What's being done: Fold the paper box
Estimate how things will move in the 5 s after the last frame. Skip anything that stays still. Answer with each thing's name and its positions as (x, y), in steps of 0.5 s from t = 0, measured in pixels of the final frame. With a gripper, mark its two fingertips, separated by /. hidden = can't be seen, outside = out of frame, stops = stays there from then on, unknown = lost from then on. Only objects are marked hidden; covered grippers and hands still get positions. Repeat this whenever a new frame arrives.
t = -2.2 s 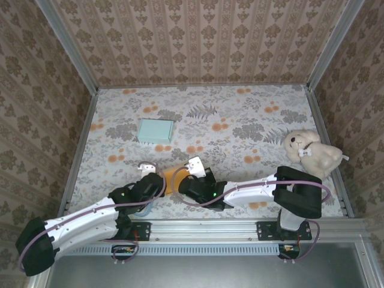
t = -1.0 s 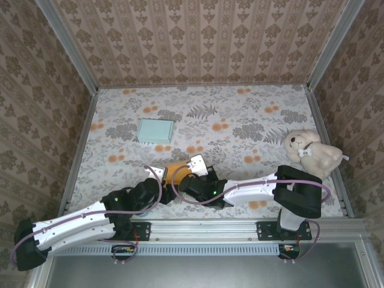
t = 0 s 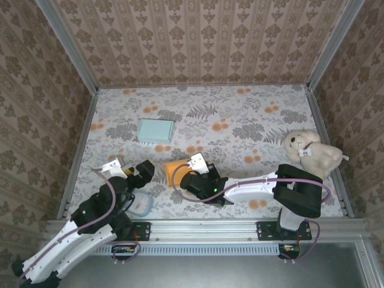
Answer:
orange paper box: (183, 172) (183, 172) (183, 172) (183, 172) (183, 172) (182, 172) (182, 172) (182, 172) (181, 173) (182, 174) (193, 171)
robot's left gripper: (133, 168)/(150, 161) (150, 168)/(161, 152) (164, 166)/(172, 153) (164, 167)/(172, 155) (163, 172)/(171, 161) (161, 172)/(169, 161) (160, 174)/(168, 163) (159, 175)/(167, 164) (157, 177)/(166, 166) (157, 181)/(166, 170) (166, 174)/(174, 166)
robot's right gripper: (203, 163)/(203, 163) (202, 163)/(202, 163) (202, 163)/(202, 163) (199, 164)/(200, 164) (199, 167)/(199, 166) (197, 176)/(203, 173) (202, 178)/(214, 171) (199, 157)/(213, 150) (193, 166)/(205, 159) (193, 171)/(205, 164) (199, 172)/(211, 166)

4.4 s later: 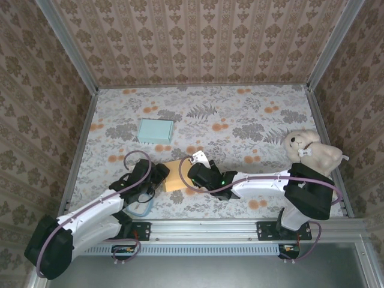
orange paper box: (180, 175) (191, 172) (201, 169) (210, 166) stops
robot's left gripper: (157, 181)/(166, 170) (164, 177)/(172, 168) (173, 165)/(183, 159) (190, 158)/(201, 157) (188, 153)/(200, 154) (174, 153)/(192, 151) (179, 160)/(195, 153) (188, 166)/(204, 158) (186, 169)/(204, 160) (190, 171)/(207, 162) (191, 171)/(208, 163)
robot's right gripper: (194, 171)/(206, 164) (197, 172)/(209, 166) (207, 166)/(219, 161) (217, 166)/(231, 163) stops

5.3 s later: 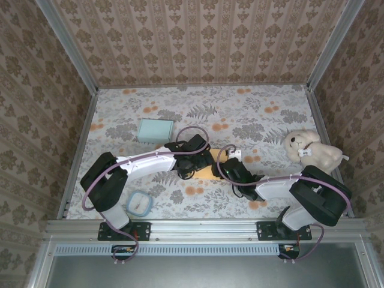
robot's right gripper: (216, 163)/(229, 162) (215, 164)/(227, 164) (215, 163)/(226, 164) (218, 163)/(229, 163) (222, 166)/(233, 166) (222, 164)/(232, 164) (220, 163)/(229, 164) (218, 163)/(228, 164) (220, 163)/(229, 164) (223, 167)/(233, 167) (220, 172)/(228, 172)

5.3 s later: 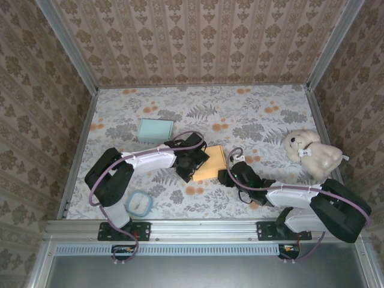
orange paper box: (209, 163) (209, 163) (206, 161) (203, 160) (200, 158) (198, 158) (196, 158) stops
robot's left gripper: (191, 176)/(203, 162) (191, 176)/(203, 162) (190, 175)/(202, 161) (189, 175)/(202, 161) (187, 173)/(200, 159) (185, 173)/(200, 161) (174, 152)/(195, 147) (175, 140)/(192, 142) (181, 141)/(197, 144) (193, 146)/(207, 150) (190, 147)/(204, 150)
robot's right gripper: (220, 172)/(227, 172) (219, 173)/(227, 172) (218, 170)/(225, 170) (217, 170)/(224, 168) (214, 167)/(222, 165) (211, 163)/(222, 160) (225, 158)/(226, 158) (219, 162)/(220, 162) (215, 161)/(215, 161) (212, 158)/(212, 158) (214, 157)/(214, 157)

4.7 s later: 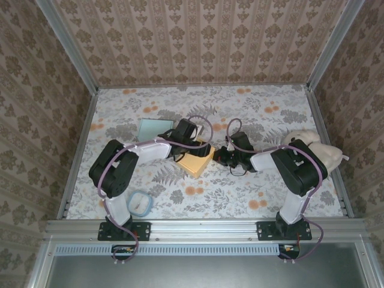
orange paper box: (194, 158) (197, 161) (198, 163) (199, 162) (200, 161) (202, 161) (202, 160) (202, 159) (204, 156) (210, 141) (212, 136)
robot's left gripper: (193, 145)/(208, 150) (184, 147)/(199, 149) (179, 165)/(195, 166) (184, 165)/(199, 166) (184, 163)/(199, 163) (173, 151)/(190, 149) (173, 169)/(189, 166) (179, 173)/(194, 169) (186, 162)/(201, 158) (191, 141)/(206, 137) (195, 130)/(209, 125)
robot's right gripper: (212, 158)/(212, 158) (218, 156)/(218, 156) (216, 175)/(216, 175) (208, 181)/(209, 181) (203, 179)/(204, 179) (209, 172)/(211, 172) (222, 146)/(238, 146) (210, 149)/(224, 146) (211, 152)/(221, 152) (218, 142)/(227, 144) (219, 134)/(230, 137)

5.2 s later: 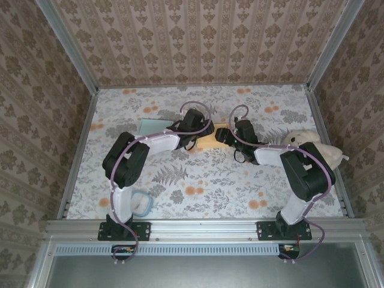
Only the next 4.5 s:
robot's left gripper: (194, 131)/(209, 126) (173, 128)/(193, 124) (148, 136)/(169, 136) (105, 145)/(127, 140) (108, 147)/(128, 143) (113, 135)/(134, 133) stops
robot's right gripper: (218, 132)/(231, 136) (232, 127)/(249, 131) (253, 128)/(275, 131) (256, 137)/(278, 136) (256, 131)/(278, 131) stops

